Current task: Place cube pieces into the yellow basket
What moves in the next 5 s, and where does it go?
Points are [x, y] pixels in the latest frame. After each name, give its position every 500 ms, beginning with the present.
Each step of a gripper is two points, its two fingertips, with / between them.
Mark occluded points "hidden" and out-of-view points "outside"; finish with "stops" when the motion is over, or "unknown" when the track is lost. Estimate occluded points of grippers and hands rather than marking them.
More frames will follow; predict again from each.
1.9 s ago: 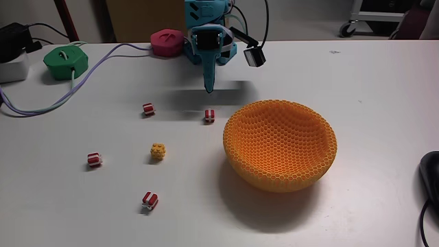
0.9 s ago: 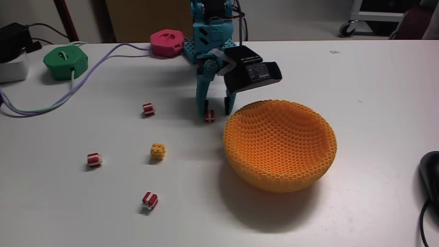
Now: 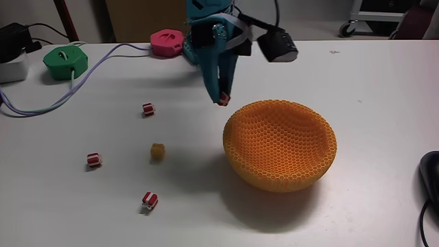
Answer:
red and white cube: [224, 99] [252, 132] [274, 158] [274, 157] [274, 156] [274, 156] [274, 156] [275, 157] [278, 158] stops
red and white cube: [148, 109] [148, 109] [148, 109] [148, 109] [149, 109] [159, 111] [205, 116] [246, 125] [269, 145] [274, 149] [274, 149]
teal gripper: [216, 103]/[228, 101] [187, 98]/[212, 96] [160, 94]/[196, 94] [138, 100]/[172, 101] [127, 106]/[156, 108] [150, 112]/[169, 112] [195, 117]/[217, 115] [210, 117]/[237, 117] [99, 101]/[144, 117] [86, 132]/[124, 145] [93, 150]/[121, 159]

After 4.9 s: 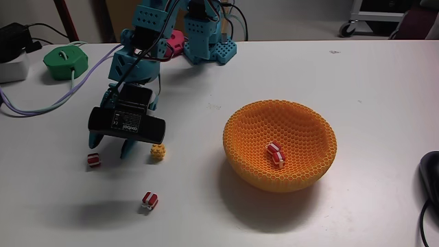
red and white cube: [95, 160] [94, 163] [94, 165] [95, 166] [98, 167] [153, 123] [269, 143] [266, 154] stops
red and white cube: [150, 200] [150, 200] [150, 200] [150, 200] [150, 200] [150, 200] [150, 200] [150, 200] [150, 200] [154, 198] [182, 166]
teal gripper: [92, 148]/[122, 158] [99, 155]/[116, 162] [102, 160]/[113, 165] [89, 157]/[115, 167] [89, 168]/[108, 173] [142, 129]/[163, 132] [259, 127]/[287, 120] [119, 127]/[174, 140] [123, 173]/[168, 183] [139, 190]/[165, 195] [175, 170]/[189, 171]

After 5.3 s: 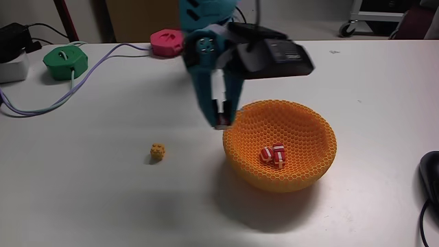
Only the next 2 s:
red and white cube: [222, 121] [270, 159] stops
teal gripper: [215, 126]/[228, 125] [247, 127]/[288, 121] [131, 110]/[185, 125] [138, 140]/[182, 151] [147, 153]/[167, 158]

